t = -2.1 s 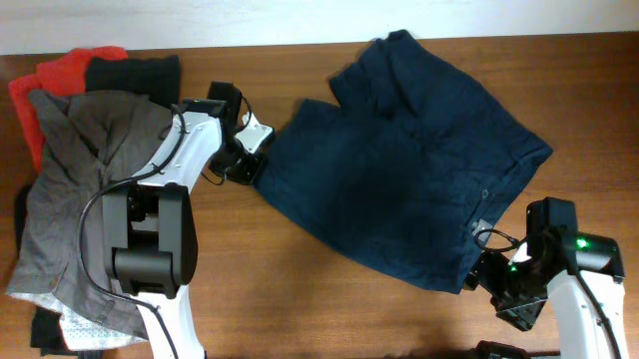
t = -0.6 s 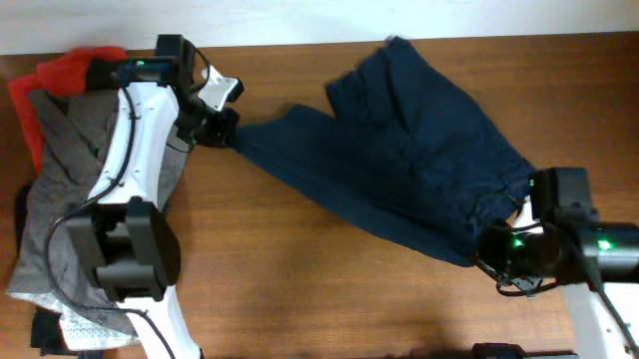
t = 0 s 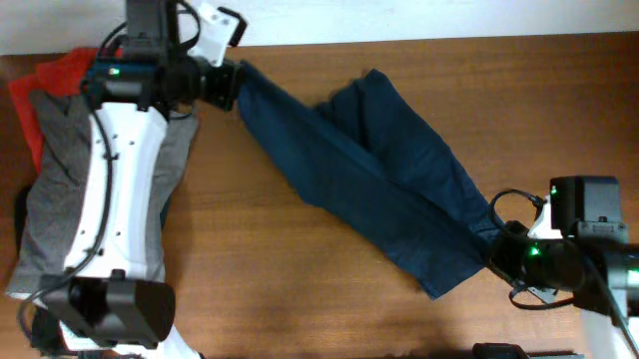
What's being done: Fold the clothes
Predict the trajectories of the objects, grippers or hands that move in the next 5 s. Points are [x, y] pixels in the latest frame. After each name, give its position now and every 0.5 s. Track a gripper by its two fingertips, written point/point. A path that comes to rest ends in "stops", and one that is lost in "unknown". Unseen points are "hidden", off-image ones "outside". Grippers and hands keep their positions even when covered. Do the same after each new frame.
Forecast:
navy blue shorts: [379, 175] [383, 176] [391, 172] [395, 172] [393, 172] [391, 172] [401, 172] [420, 170] [420, 172] [418, 171] [397, 167]
robot's left gripper: [240, 76]/[240, 76] [314, 46]/[314, 46] [343, 47]/[343, 47] [364, 51]/[365, 52] [302, 50]/[339, 69] [245, 62]/[288, 75] [241, 63]/[285, 76] [253, 65]/[296, 81] [307, 108]/[326, 123] [315, 140]/[315, 140] [268, 140]/[268, 140]
robot's right gripper: [490, 258]/[490, 258] [496, 238]/[497, 238] [506, 219]/[506, 219] [509, 214]/[509, 214] [490, 204]/[519, 227] [444, 245]/[466, 261] [442, 250]/[453, 259] [515, 207]/[526, 219] [505, 176]/[522, 191] [498, 188]/[516, 203] [511, 204]/[534, 223]

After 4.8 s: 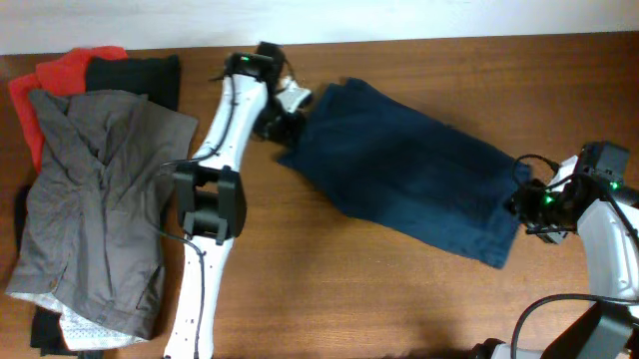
navy blue shorts: [409, 170] [379, 162] [374, 162] [376, 162] [409, 179] [399, 172] [357, 155] [341, 147] [331, 143] [352, 148] [359, 149]
robot's left gripper: [299, 145]/[299, 145] [270, 141]/[270, 141] [270, 139]/[270, 139] [270, 137]/[270, 137] [290, 147]/[290, 147] [280, 122]/[303, 127] [281, 111]/[297, 116] [278, 110]/[294, 115] [275, 113]/[290, 117] [243, 108]/[261, 110] [251, 106]/[269, 110]
robot's right gripper: [504, 203]/[524, 220] [485, 210]/[508, 230] [473, 198]/[498, 220] [473, 210]/[475, 212] [524, 229]/[524, 230] [514, 193]/[515, 193] [384, 115]/[385, 115] [328, 110]/[328, 110] [318, 103]/[318, 103] [379, 113]/[380, 113] [320, 105]/[320, 105]

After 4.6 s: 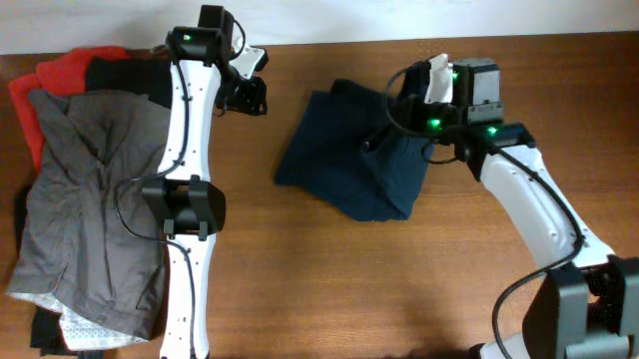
navy blue shorts: [357, 150] [359, 148] [361, 147] [407, 158] [379, 156] [351, 154] [351, 148] [351, 148] [350, 146] [441, 117] [510, 121]
robot's left gripper: [248, 108]/[266, 111] [251, 106]/[269, 109] [252, 104]/[269, 108] [251, 106]/[269, 109] [259, 104]/[276, 108] [266, 104]/[284, 108] [266, 104]/[284, 108] [266, 105]/[284, 109] [266, 105]/[284, 110] [266, 105]/[284, 110] [277, 102]/[294, 107]
robot's right gripper: [390, 110]/[390, 110] [309, 114]/[309, 113] [376, 113]/[376, 113] [493, 137]/[493, 137] [392, 108]/[392, 108] [308, 124]/[321, 119] [353, 124]/[395, 126] [384, 134]/[423, 150] [387, 135]/[397, 144] [479, 122]/[480, 129] [562, 129]/[554, 160]

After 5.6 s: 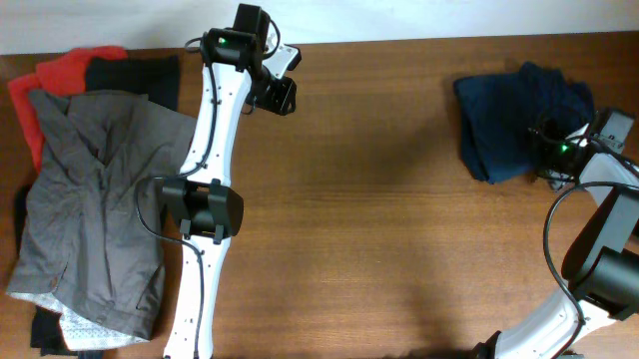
navy blue shorts: [521, 120] [501, 93] [501, 93] [503, 92] [509, 90] [514, 88] [525, 85] [530, 81] stops
robot's left gripper: [277, 103]/[295, 108] [277, 103]/[295, 108] [263, 99]/[301, 111] stops
robot's right gripper: [523, 128]/[544, 163] [498, 108]/[523, 135] [527, 97]/[574, 115] [441, 109]/[481, 106] [407, 119]/[443, 115] [434, 104]/[473, 102] [447, 98]/[487, 98] [448, 77]/[486, 79] [434, 52]/[471, 52] [467, 42]/[505, 49] [461, 157]/[521, 131]

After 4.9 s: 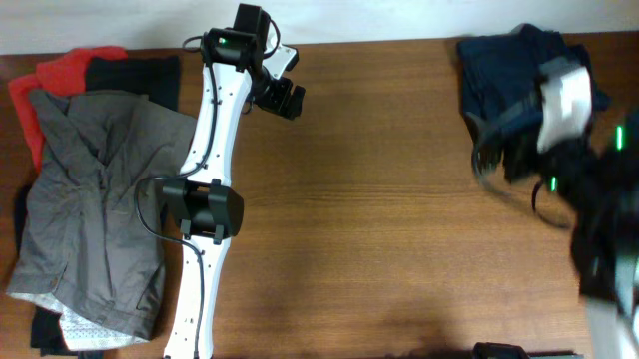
robot's left gripper: [262, 99]/[300, 111] [262, 98]/[300, 111] [262, 99]/[300, 111] [262, 99]/[300, 111] [296, 53]/[334, 73] [272, 40]/[320, 66] [240, 159]/[288, 184] [202, 221]/[251, 235] [185, 232]/[236, 238] [176, 226]/[230, 232] [176, 226]/[230, 232]
robot's right gripper: [466, 118]/[527, 92] [427, 227]/[474, 209] [422, 231]/[470, 210] stops

